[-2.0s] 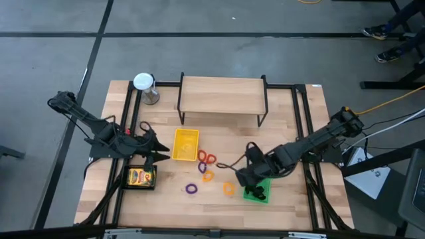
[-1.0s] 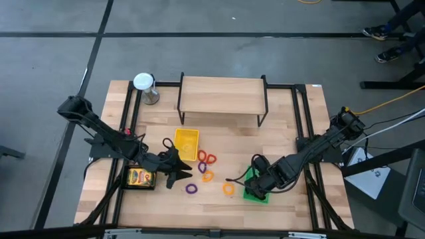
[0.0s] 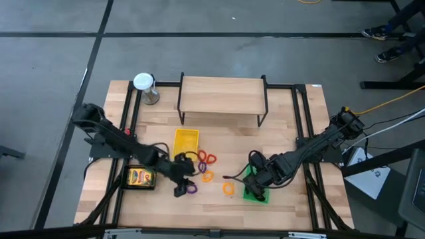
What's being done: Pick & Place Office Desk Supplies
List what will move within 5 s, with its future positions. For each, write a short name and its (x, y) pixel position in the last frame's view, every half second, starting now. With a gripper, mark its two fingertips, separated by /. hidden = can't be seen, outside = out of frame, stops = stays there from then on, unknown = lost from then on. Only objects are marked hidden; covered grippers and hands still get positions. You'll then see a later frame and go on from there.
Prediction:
purple hair tie: (191, 189) hidden hidden (199, 189) hidden hidden hidden (185, 140) stops
robot's left gripper: (195, 177)/(195, 184) (195, 185)/(194, 192) (194, 182)/(194, 185) (202, 183)/(202, 184) (189, 141)/(189, 142) (183, 130)/(185, 133) (202, 147)/(203, 153) (209, 168)/(208, 175) (214, 173)/(212, 180) (210, 175)/(209, 182) (208, 179)/(207, 185)
robot's right gripper: (251, 177)/(259, 171) (252, 177)/(259, 170) (251, 176)/(258, 169) (250, 174)/(258, 168) (249, 172)/(257, 166) (249, 171)/(256, 166) (248, 170)/(256, 165) (247, 168)/(255, 163) (247, 169)/(255, 164) (248, 169)/(255, 164) (254, 164)/(262, 159)

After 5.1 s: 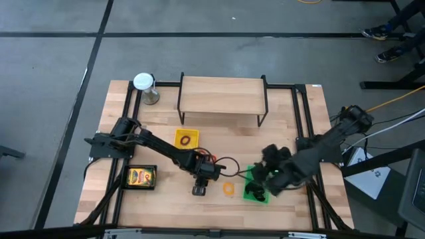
orange hair tie: hidden hidden hidden hidden (230, 165) (229, 152) (229, 147) (228, 136) (216, 133) (193, 136) (185, 145)
robot's left gripper: (208, 180)/(207, 185) (209, 174)/(208, 180) (210, 182)/(210, 182) (218, 180)/(218, 181) (231, 164)/(231, 164) (229, 155)/(229, 155) (230, 151)/(230, 151) (229, 134)/(229, 134) (215, 135)/(215, 135) (194, 131)/(194, 131) (185, 140)/(185, 140)
robot's right gripper: (255, 163)/(263, 158) (267, 160)/(274, 155) (263, 164)/(270, 160) (271, 168)/(271, 156) (298, 163)/(294, 150) (311, 177)/(301, 164) (342, 199)/(329, 192) (341, 185)/(327, 179) (347, 168)/(332, 162) (311, 190)/(299, 183) (304, 194)/(294, 186)

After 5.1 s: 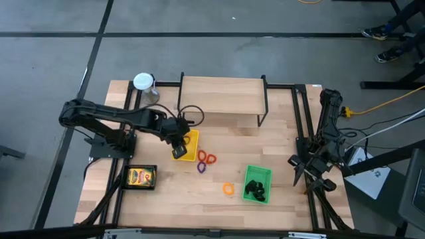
red hair tie: (211, 159) (211, 159) (211, 159) (211, 159) (211, 159) (211, 159) (217, 159) (211, 154) (195, 148) (186, 144) (187, 143)
robot's left gripper: (187, 142)/(187, 143) (183, 144)/(186, 147) (204, 152)/(205, 158) (214, 155)/(213, 162) (215, 150)/(213, 157) (215, 153)/(214, 159) (219, 159)/(219, 159) (227, 147)/(227, 147) (204, 136)/(204, 136) (185, 140)/(186, 141) (184, 140)/(186, 145)

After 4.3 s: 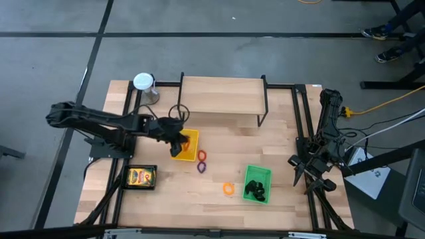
purple hair tie: (202, 167) (202, 167) (202, 167) (202, 167) hidden hidden hidden (218, 178) (218, 158) (194, 139) (185, 142)
robot's left gripper: (189, 140)/(189, 140) (184, 139)/(185, 142) (195, 148)/(195, 154) (199, 165)/(196, 172) (203, 171)/(200, 177) (202, 173)/(198, 178) (201, 171)/(200, 174) (219, 177)/(218, 177) (227, 145)/(227, 145) (195, 134)/(195, 134) (183, 137)/(183, 137)

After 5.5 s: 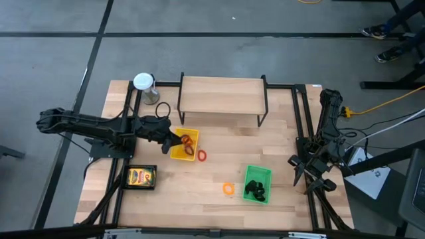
red hair tie: (202, 155) (202, 155) (202, 155) hidden hidden hidden (217, 142) (211, 126) (195, 125) (190, 128) (187, 134)
robot's left gripper: (182, 137)/(183, 141) (191, 140)/(191, 146) (202, 151)/(201, 158) (205, 157)/(204, 163) (204, 157)/(203, 161) (206, 162)/(206, 162) (222, 143)/(222, 144) (213, 128)/(213, 128) (195, 126)/(195, 126) (188, 133)/(188, 133) (184, 139)/(184, 139)
robot's right gripper: (304, 194)/(294, 186) (304, 194)/(294, 186) (304, 194)/(294, 186) (304, 194)/(294, 186) (304, 194)/(294, 186) (304, 194)/(294, 186) (304, 194)/(294, 186) (304, 194)/(294, 186) (304, 194)/(294, 186) (304, 194)/(294, 186) (296, 189)/(287, 181)

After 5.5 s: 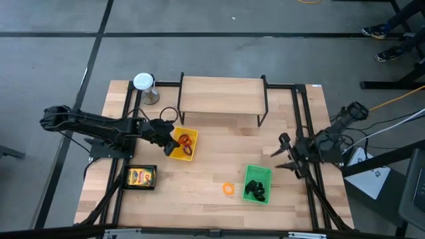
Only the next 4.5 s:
orange hair tie: (228, 189) (228, 189) (228, 189) (228, 189) (228, 189) (229, 190) (229, 189) (230, 187) (232, 178) (242, 161)
robot's left gripper: (181, 144)/(181, 144) (180, 141)/(183, 145) (183, 140)/(186, 144) (193, 137)/(194, 142) (221, 153)/(220, 162) (236, 176)/(234, 185) (234, 179)/(233, 187) (230, 180)/(230, 185) (232, 180)/(232, 180) (242, 151)/(242, 151)
robot's right gripper: (275, 167)/(270, 157) (266, 147)/(265, 138) (266, 144)/(265, 135) stops

